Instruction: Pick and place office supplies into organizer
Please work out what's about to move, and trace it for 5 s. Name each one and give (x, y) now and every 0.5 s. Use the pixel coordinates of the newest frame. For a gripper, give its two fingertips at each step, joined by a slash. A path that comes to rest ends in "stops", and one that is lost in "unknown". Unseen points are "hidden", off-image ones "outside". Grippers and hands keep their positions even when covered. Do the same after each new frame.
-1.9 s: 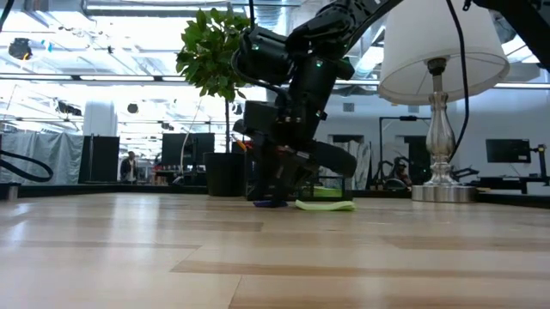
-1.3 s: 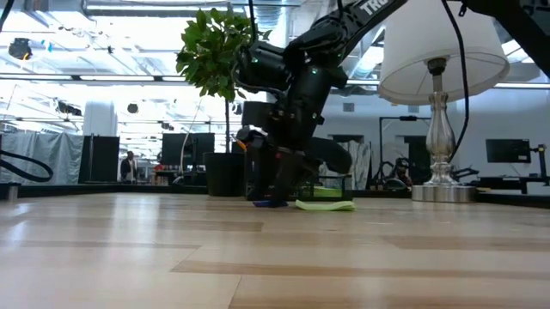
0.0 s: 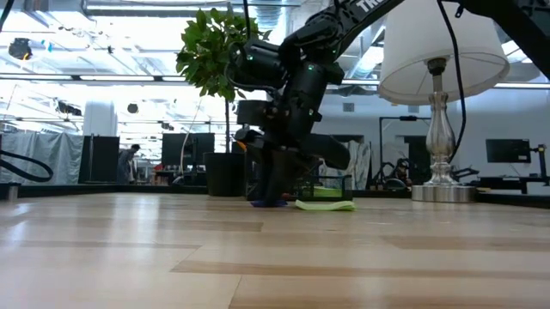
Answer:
small blue office item: (268, 203) (262, 198) (262, 198) (276, 196) (278, 182) (279, 176) (277, 182) (274, 187) stops
robot's right gripper: (274, 219)/(268, 216) (276, 221)/(261, 213) (266, 217)/(265, 217) (272, 201)/(272, 201) (256, 150)/(256, 150) (264, 178)/(263, 177) (270, 184)/(265, 175) (282, 169)/(275, 153) (302, 140)/(297, 134) (374, 187)/(361, 183) (357, 199)/(347, 193)

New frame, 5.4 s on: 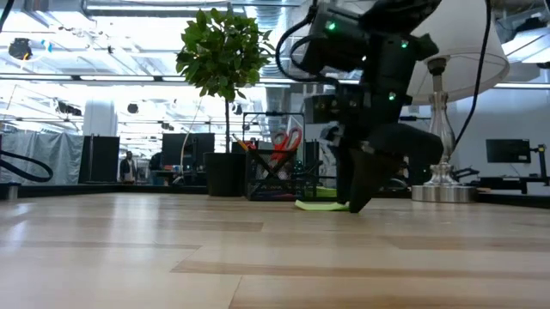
yellow-green sticky notes: (325, 206) (326, 205) (327, 205) (327, 204) (327, 204) (328, 204) (329, 201) (327, 204) (327, 203) (327, 197) (324, 186)
robot's right gripper: (354, 211)/(343, 204) (348, 226)/(341, 220) (348, 214)/(348, 214) (340, 176)/(339, 176) (325, 188)/(319, 184) (324, 194)/(318, 188) (323, 217)/(316, 211) (325, 220)/(321, 213) (331, 216)/(326, 210) (329, 210)/(329, 209) (337, 187)/(337, 187)

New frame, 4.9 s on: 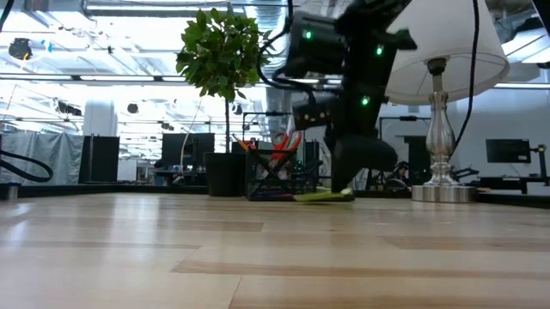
yellow-green sticky notes: (325, 194) (323, 154) (324, 148) (325, 158) (327, 173) (329, 175) (329, 178) (329, 183) (329, 189) stops
robot's right gripper: (336, 193)/(336, 193) (330, 148)/(330, 148) (337, 142)/(337, 142) (334, 153)/(334, 153) (333, 169)/(333, 168) (336, 172)/(336, 172) (335, 176)/(334, 175) (338, 178)/(331, 170) (340, 175)/(329, 163) (334, 134)/(325, 121) outside

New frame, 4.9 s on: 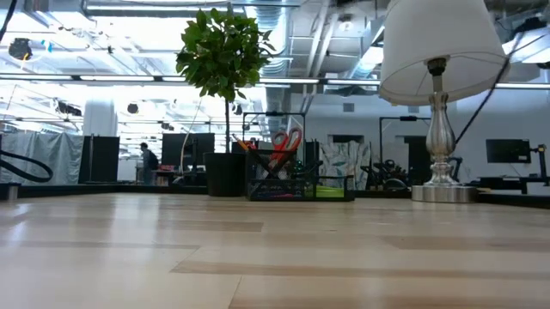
robot's left gripper: outside outside outside outside (129, 4)/outside (138, 24)/(131, 16) (139, 55)/(133, 50) (122, 137)/(113, 142) (116, 153)/(105, 160) stops
robot's right gripper: (336, 11)/(335, 20) outside outside (457, 41)/(441, 58) (447, 74)/(438, 86) (453, 80)/(441, 92) stops

